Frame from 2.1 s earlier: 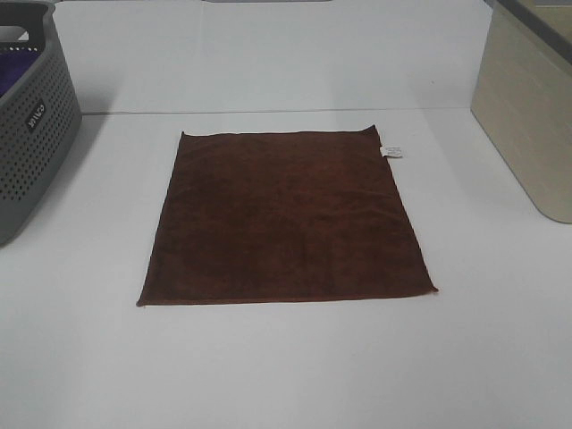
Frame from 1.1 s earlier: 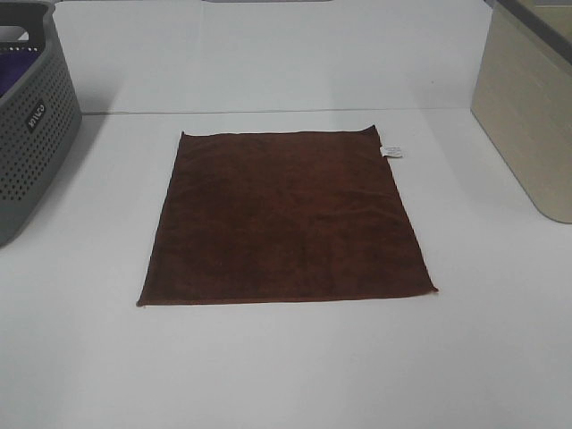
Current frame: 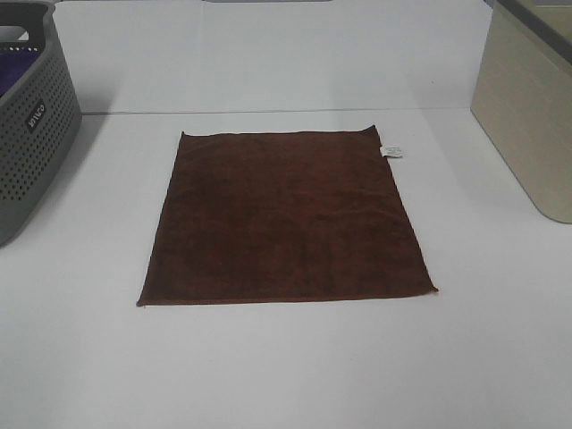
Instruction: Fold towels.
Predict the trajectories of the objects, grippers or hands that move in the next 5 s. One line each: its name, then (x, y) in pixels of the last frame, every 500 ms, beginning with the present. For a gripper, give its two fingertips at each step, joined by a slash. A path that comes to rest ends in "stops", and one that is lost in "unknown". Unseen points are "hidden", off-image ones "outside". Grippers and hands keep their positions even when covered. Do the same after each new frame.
left gripper: outside outside outside outside outside outside outside outside outside (147, 233)/(107, 262) (164, 235)/(126, 266)

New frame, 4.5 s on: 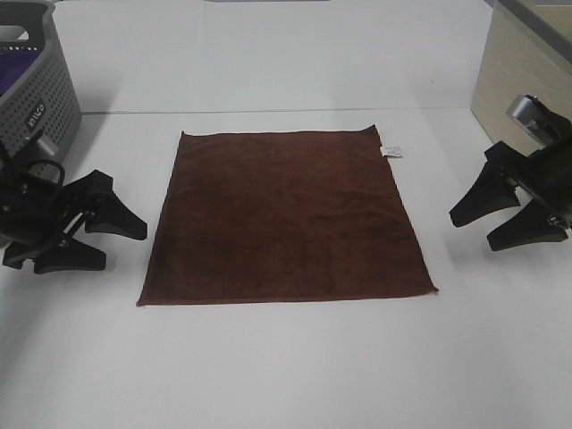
brown towel: (285, 219) (285, 219) (287, 219) (285, 219) (286, 235) (286, 260) (284, 235) (282, 221) (282, 213) stops
left gripper: (146, 232)/(105, 262) (161, 235)/(123, 266) (206, 244)/(170, 272) (199, 268)/(195, 274) (194, 295)/(189, 301) (175, 323)/(170, 329) (173, 259)/(168, 264) (178, 218)/(174, 222) (189, 193)/(185, 197) (196, 176)/(179, 181) (200, 164)/(160, 171)
right gripper: (451, 220)/(489, 244) (449, 219)/(487, 243) (398, 248)/(433, 270) (381, 266)/(388, 271) (394, 292)/(399, 297) (409, 322)/(414, 327) (398, 238)/(403, 244) (386, 197)/(391, 201) (373, 183)/(377, 187) (365, 174)/(382, 183) (362, 168)/(398, 185)

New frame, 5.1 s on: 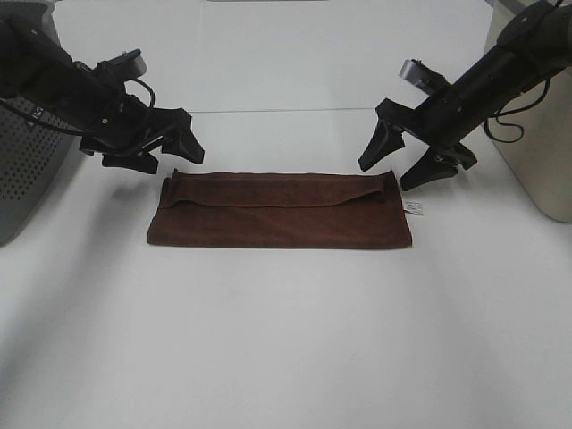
brown towel: (281, 212) (281, 212) (281, 212) (237, 209) (228, 192) (266, 201) (270, 203) (271, 202) stops
left gripper: (201, 161)/(156, 169) (190, 194)/(140, 209) (198, 195)/(187, 202) (147, 184)/(143, 187) (181, 128)/(177, 131) (285, 159)/(280, 162) (317, 165)/(290, 175) (289, 135)/(250, 145) (207, 108)/(169, 114) (204, 111)/(166, 117) (202, 115)/(163, 120)
right gripper: (361, 166)/(402, 186) (387, 179)/(436, 193) (385, 183)/(438, 192) (391, 179)/(438, 192) (390, 178)/(438, 191) (388, 175)/(435, 190) (381, 171)/(427, 188) (332, 145)/(372, 171) (256, 124)/(291, 155) (275, 150)/(307, 181) (312, 160)/(346, 187)

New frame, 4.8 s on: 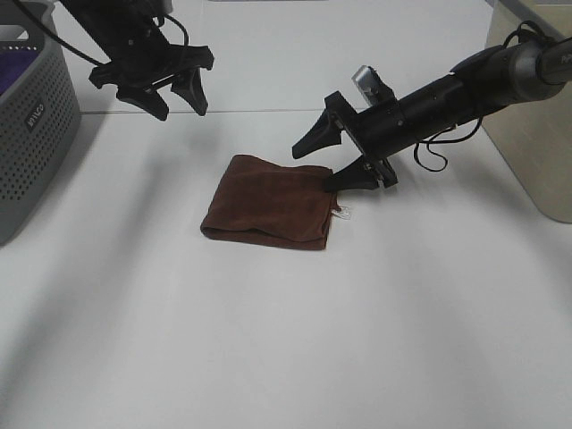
left gripper: (204, 114)/(165, 119) (197, 110)/(158, 114) (165, 28)/(119, 32) outside outside outside outside outside outside outside outside
right gripper: (294, 154)/(324, 186) (339, 165)/(380, 185) (402, 116)/(456, 131) (484, 120)/(543, 139) outside outside outside outside outside outside outside

